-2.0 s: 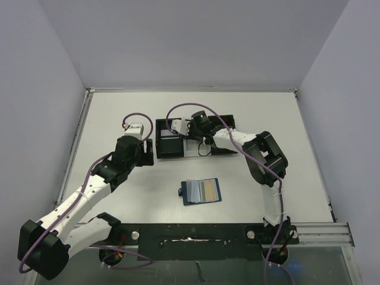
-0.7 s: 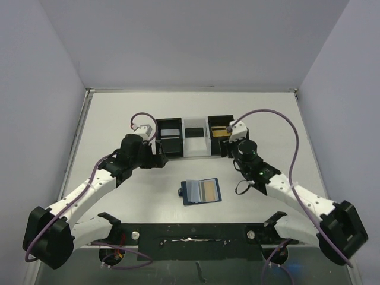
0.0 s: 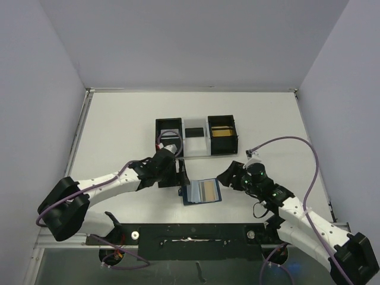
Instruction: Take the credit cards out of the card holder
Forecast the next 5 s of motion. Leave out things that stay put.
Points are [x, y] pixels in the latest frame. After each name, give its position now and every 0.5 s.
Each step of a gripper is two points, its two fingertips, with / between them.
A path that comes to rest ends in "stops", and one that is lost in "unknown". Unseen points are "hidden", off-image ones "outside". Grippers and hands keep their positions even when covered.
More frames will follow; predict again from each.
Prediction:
left gripper: [182, 186]/[189, 182] [181, 190]/[186, 186] [180, 192]/[185, 189] stops
right gripper: [222, 185]/[217, 177] [217, 188]/[213, 183] [214, 190]/[210, 187] [213, 188]/[210, 186] [214, 191]/[211, 188] [215, 192]/[211, 189] [215, 189]/[211, 186] [214, 190]/[210, 187] [213, 191]/[209, 189] stops

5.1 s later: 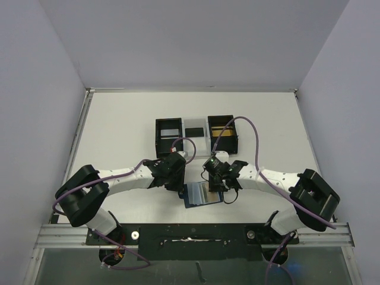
gold credit card: [211, 192] [210, 192] [208, 192] [200, 192] stops
left gripper: [180, 194]/[185, 191] [180, 194]/[185, 191] [180, 194]/[185, 191] [181, 192]/[186, 189] [179, 188]/[184, 185] [188, 188]/[194, 186] [188, 192]/[194, 189] [185, 195]/[191, 192] stops
right gripper: [214, 192]/[209, 191] [212, 192]/[207, 191] [207, 192]/[203, 189] [199, 188]/[194, 186] [197, 187]/[192, 184] [202, 191]/[198, 188] [203, 193]/[199, 190] stops

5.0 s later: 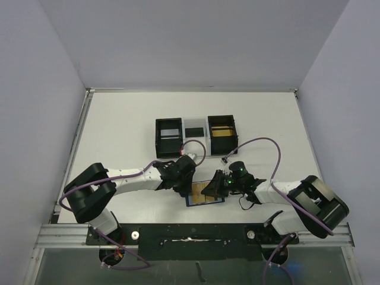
gold credit card: [199, 193] [203, 192] [203, 192] [203, 192] [203, 192] [203, 191] [202, 190] [203, 192] [207, 191] [214, 182] [222, 169]
left gripper: [185, 195]/[191, 192] [186, 196]/[192, 193] [187, 196]/[193, 194] [187, 196]/[194, 194] [188, 197]/[195, 194] [188, 197]/[195, 194] [188, 197]/[195, 194] [188, 197]/[195, 194] [188, 196]/[195, 194] [185, 188]/[191, 184] [181, 174]/[184, 168]
right gripper: [204, 195]/[201, 192] [208, 195]/[204, 191] [208, 194]/[204, 190] [207, 192]/[203, 189] [206, 191]/[202, 188] [205, 193]/[201, 190] [206, 191]/[202, 188] [206, 193]/[202, 190] [209, 193]/[206, 190] [217, 185]/[213, 182] [224, 174]/[221, 169]

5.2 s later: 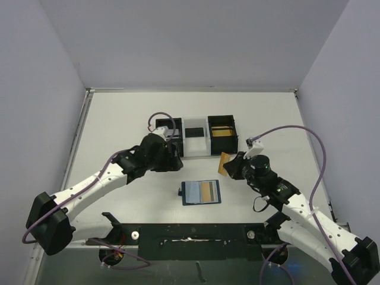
gold credit card: [224, 164] [240, 143] [232, 125] [220, 131] [218, 132] [219, 132] [220, 132] hidden hidden hidden [220, 130]
left gripper: [179, 170]/[181, 163] [159, 170]/[159, 149] [156, 170]/[156, 147] stops
right gripper: [227, 170]/[224, 165] [242, 149]/[239, 145] [235, 130]/[232, 126] [225, 135]/[222, 131] [221, 136]/[219, 132] [221, 135]/[219, 131] [220, 136]/[218, 132] [220, 138]/[217, 134] [220, 137]/[216, 133] [221, 136]/[216, 132] [223, 135]/[216, 132]

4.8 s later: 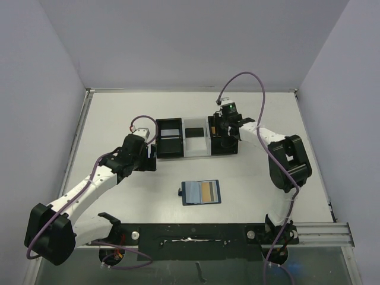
left gripper: [156, 170]/[155, 145] [155, 170]/[154, 145] [155, 170]/[155, 145] [156, 170]/[155, 145] [157, 170]/[156, 145] [165, 171]/[164, 148] [178, 172]/[176, 154] [192, 173]/[189, 159] [197, 176]/[196, 169] [199, 183]/[204, 180] [198, 189]/[204, 187]
right gripper: [223, 135]/[216, 132] [224, 136]/[217, 132] [223, 134]/[216, 131] [224, 138]/[217, 134] [226, 141]/[218, 137] [228, 147]/[220, 142] [228, 159]/[219, 152] [228, 171]/[219, 162] [222, 183]/[214, 177] [216, 189]/[212, 186] [214, 190]/[211, 187]

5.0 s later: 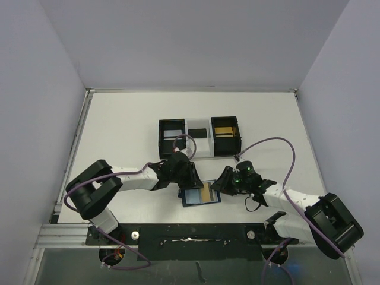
gold card with dark stripe: [207, 192] [206, 192] [205, 193] [204, 193] [201, 193] [199, 193] [199, 193] [198, 194] [198, 194] [196, 194] [193, 193]
left gripper: [198, 189]/[204, 186] [198, 190]/[203, 188] [197, 191]/[202, 189] [196, 192]/[201, 190] [192, 192]/[197, 190] [190, 192]/[195, 189] [190, 192]/[195, 190] [189, 194]/[194, 192] [189, 195]/[194, 194] [187, 195]/[192, 193] [184, 195]/[188, 193]
right gripper: [214, 190]/[211, 187] [214, 190]/[210, 187] [213, 190]/[209, 188] [210, 192]/[207, 190] [208, 193]/[205, 191] [208, 193]/[205, 190] [207, 192]/[203, 189] [206, 192]/[202, 189] [205, 192]/[201, 189] [204, 191]/[200, 188] [203, 188]/[199, 186]

